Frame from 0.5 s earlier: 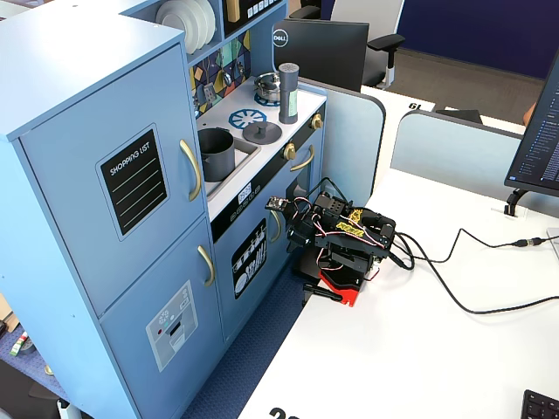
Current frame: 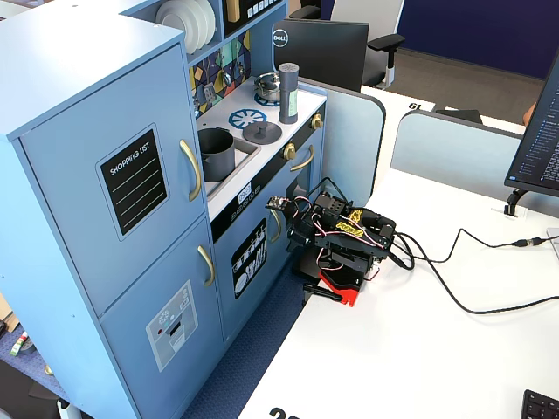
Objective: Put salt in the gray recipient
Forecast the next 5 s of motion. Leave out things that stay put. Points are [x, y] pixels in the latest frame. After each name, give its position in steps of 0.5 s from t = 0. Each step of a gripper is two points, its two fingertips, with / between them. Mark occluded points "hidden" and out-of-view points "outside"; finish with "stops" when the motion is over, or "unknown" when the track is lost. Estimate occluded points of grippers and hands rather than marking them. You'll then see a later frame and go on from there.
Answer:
gray salt shaker: [288, 93] [288, 93] [288, 93] [288, 93] [288, 93] [284, 90] [277, 85] [266, 82] [240, 90] [215, 99] [199, 105]
black robot gripper: [287, 251]/[290, 251] [290, 189]/[293, 188] [292, 127]/[296, 126] [283, 109]/[296, 106] [272, 101]/[294, 98] [264, 93]/[288, 91] [259, 84]/[280, 84] [251, 80]/[268, 81] [231, 95]/[243, 86] [210, 110]/[218, 91] [198, 119]/[201, 94]

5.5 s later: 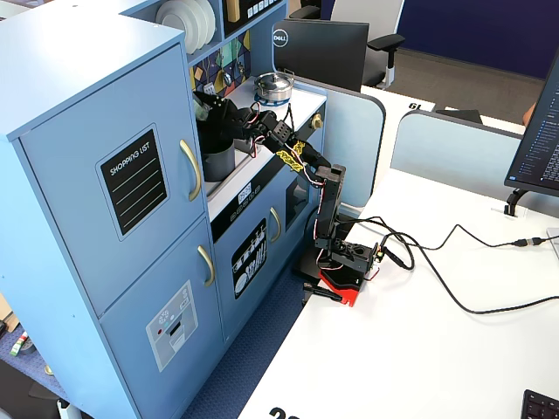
gray salt shaker: [197, 108] [198, 113] [198, 111] [222, 93] [274, 74] [286, 82] [287, 92] stops
black robot gripper: [196, 120]/[196, 93] [196, 125]/[196, 97] [196, 123]/[195, 94] [216, 99]/[220, 80] [259, 69]/[278, 73] [274, 80]/[293, 79] [275, 92]/[294, 89] [269, 97]/[295, 93] [277, 152]/[291, 150] [283, 202]/[289, 200] [287, 243]/[290, 242]

